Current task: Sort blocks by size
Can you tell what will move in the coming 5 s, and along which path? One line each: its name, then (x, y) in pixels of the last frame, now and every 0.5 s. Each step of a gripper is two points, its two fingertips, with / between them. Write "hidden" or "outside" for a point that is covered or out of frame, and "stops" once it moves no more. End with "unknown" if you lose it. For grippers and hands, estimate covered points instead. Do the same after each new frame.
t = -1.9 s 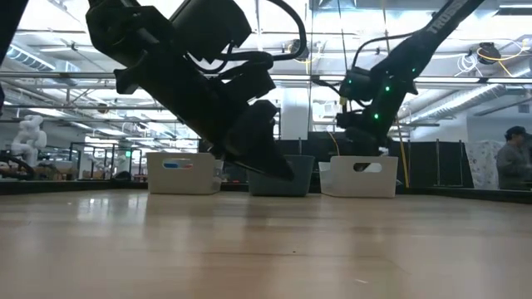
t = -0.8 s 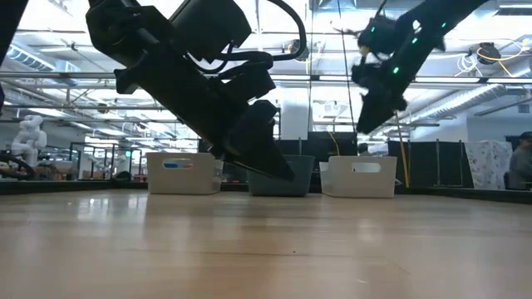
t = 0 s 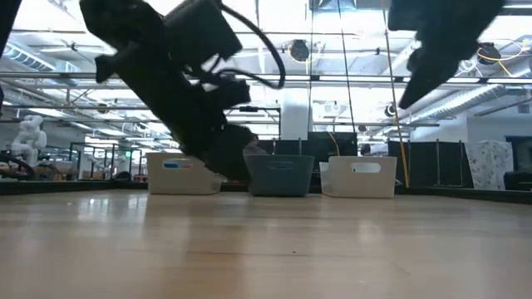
green block: hidden hidden hidden hidden (505, 203) (397, 144) (340, 119) hidden hidden hidden hidden
robot's left gripper: (235, 172)/(250, 182) (218, 103)/(234, 113) (220, 103)/(236, 111) (222, 104)/(239, 111) (233, 99)/(252, 100) (239, 104)/(258, 104) (245, 130)/(264, 133) (249, 132)/(266, 136) (250, 134)/(267, 137) stops
robot's right gripper: (405, 97)/(401, 106) (512, 180)/(472, 175) outside outside outside/(520, 209) (397, 144)/(396, 138) (340, 121)/(344, 120) (342, 166)/(347, 164) (339, 173)/(345, 171) (344, 174)/(354, 171) (350, 130)/(356, 131)

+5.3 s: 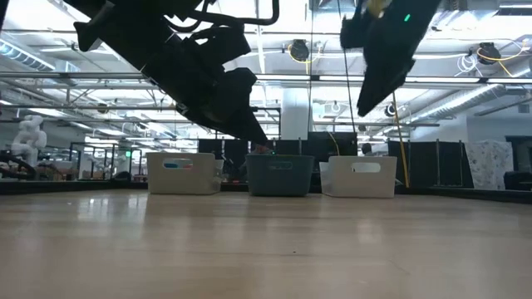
robot's right gripper: (360, 111)/(361, 116) (390, 71)/(385, 86) (451, 103)/(434, 117) outside/(529, 160) outside outside outside outside outside outside outside

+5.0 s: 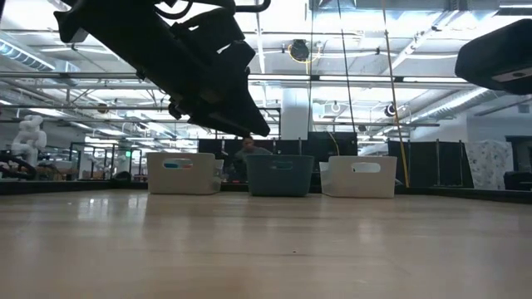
red block: hidden hidden hidden hidden hidden (489, 173) (397, 120) (359, 123) (355, 109) (359, 129) (359, 146)
robot's left gripper: (249, 134)/(268, 131) (249, 134)/(268, 131) (249, 134)/(268, 131) (249, 134)/(267, 131) (249, 134)/(267, 131) (249, 134)/(267, 131) (249, 135)/(267, 132) (248, 137)/(265, 135) (244, 142)/(260, 142) stops
robot's right gripper: outside outside outside outside outside (519, 157)/(506, 152) (405, 118)/(405, 112) (364, 122)/(366, 115) (354, 100)/(359, 95) (365, 137)/(372, 134) (359, 149)/(367, 147)

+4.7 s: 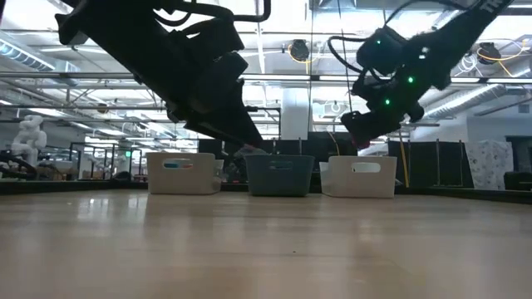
robot's left gripper: (245, 143)/(261, 143) (246, 143)/(262, 145) (247, 143)/(263, 145) (247, 144)/(263, 146) (247, 145)/(263, 148) (247, 145)/(263, 148) (263, 136)/(282, 133) (272, 117)/(289, 112) (283, 64)/(287, 59) (244, 15)/(244, 13) (176, 34)/(176, 34)
robot's right gripper: (359, 141)/(366, 138) (360, 151)/(367, 149) (354, 168)/(361, 168) (345, 168)/(355, 167) (336, 127)/(343, 128) (331, 77)/(331, 78) (336, 4)/(336, 4) outside outside outside outside

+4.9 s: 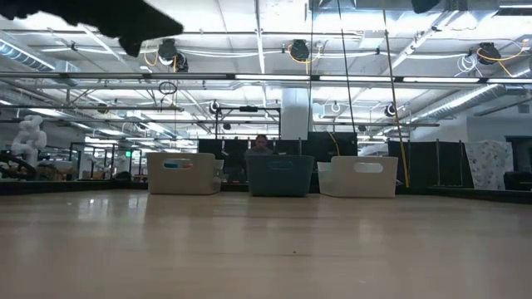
robot's left gripper: (184, 27)/(184, 26) (160, 55)/(160, 55) (145, 55)/(145, 55) (139, 58)/(139, 57) (130, 73)/(129, 71) (127, 83)/(127, 81) (115, 64)/(113, 62) (114, 54)/(113, 53) (116, 62)/(114, 60) (125, 53)/(123, 52) (135, 70)/(133, 69)
robot's right gripper: outside outside outside (424, 26)/(424, 26) (429, 47)/(429, 47) (431, 60)/(431, 60) (433, 67)/(433, 67) (432, 65)/(432, 65) (432, 68)/(432, 68) (429, 67)/(429, 67) (429, 58)/(429, 58)

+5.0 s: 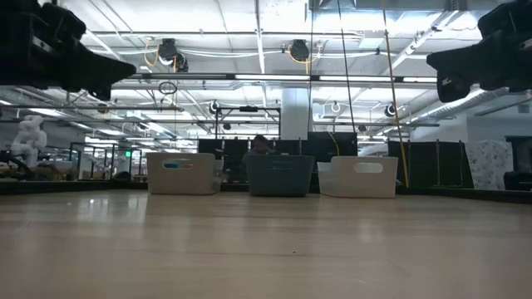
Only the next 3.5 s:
robot's right gripper: (429, 58)/(429, 58) (425, 71)/(425, 71) stops

